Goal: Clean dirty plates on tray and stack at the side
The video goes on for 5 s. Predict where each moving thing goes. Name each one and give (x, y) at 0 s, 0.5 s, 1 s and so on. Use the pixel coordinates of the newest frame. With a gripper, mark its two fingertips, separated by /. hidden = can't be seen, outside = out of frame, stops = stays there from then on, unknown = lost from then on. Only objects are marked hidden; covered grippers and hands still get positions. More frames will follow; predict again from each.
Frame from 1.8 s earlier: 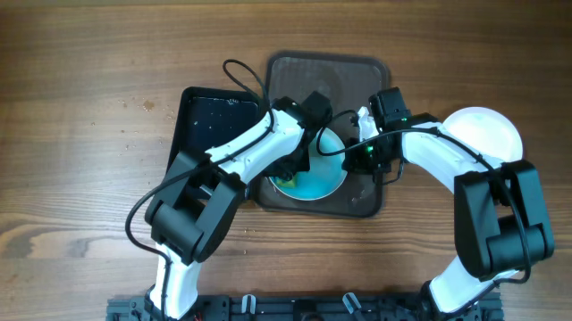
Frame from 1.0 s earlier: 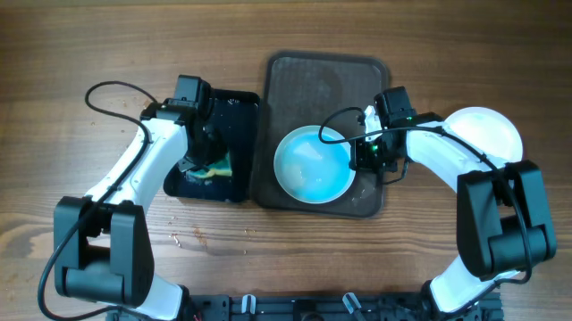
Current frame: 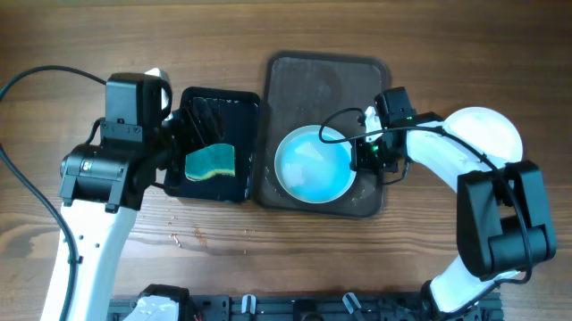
light blue plate: (315, 164) (315, 164) (315, 164) (315, 164) (315, 164) (315, 164) (279, 147) (235, 126) (225, 111) (225, 92) (229, 76)
robot's right gripper: (354, 167)/(354, 167) (354, 167)/(354, 167) (354, 167)/(354, 167) (354, 168)/(354, 168) (354, 168)/(354, 168) (354, 167)/(354, 167) (364, 150)/(364, 150) (274, 110)/(275, 110) (261, 91)/(262, 90) (259, 71)/(259, 71) (258, 59)/(259, 59)

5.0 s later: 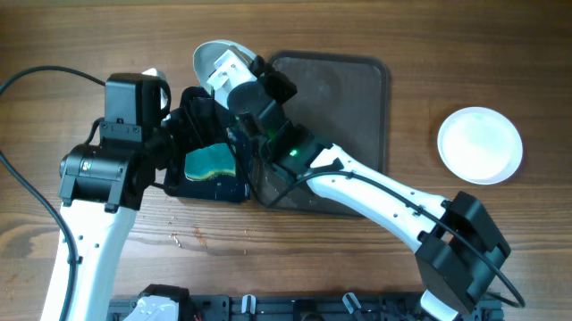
light blue plate: (229, 76) (259, 80) (282, 81) (414, 87) (474, 134) (480, 145) stops
robot's right gripper: (258, 59)/(259, 59) (286, 80)/(287, 80) (292, 79)/(292, 79) (469, 102)/(469, 103) (512, 151)/(521, 165) (414, 121)/(440, 125) (374, 136)/(407, 146) (421, 156)/(480, 139) (404, 166)/(452, 161) (398, 167)/(442, 162) (398, 167)/(442, 162)

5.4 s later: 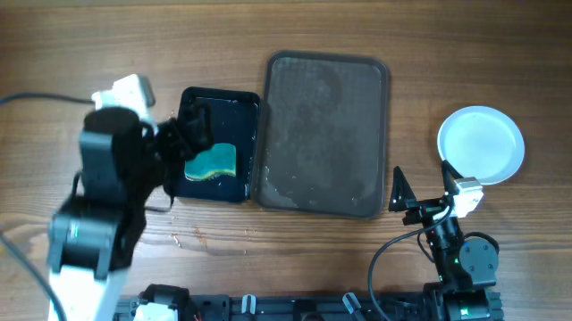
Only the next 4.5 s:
robot's left gripper: (156, 120)/(204, 106) (156, 170)/(202, 170) (166, 170)/(210, 172) stops

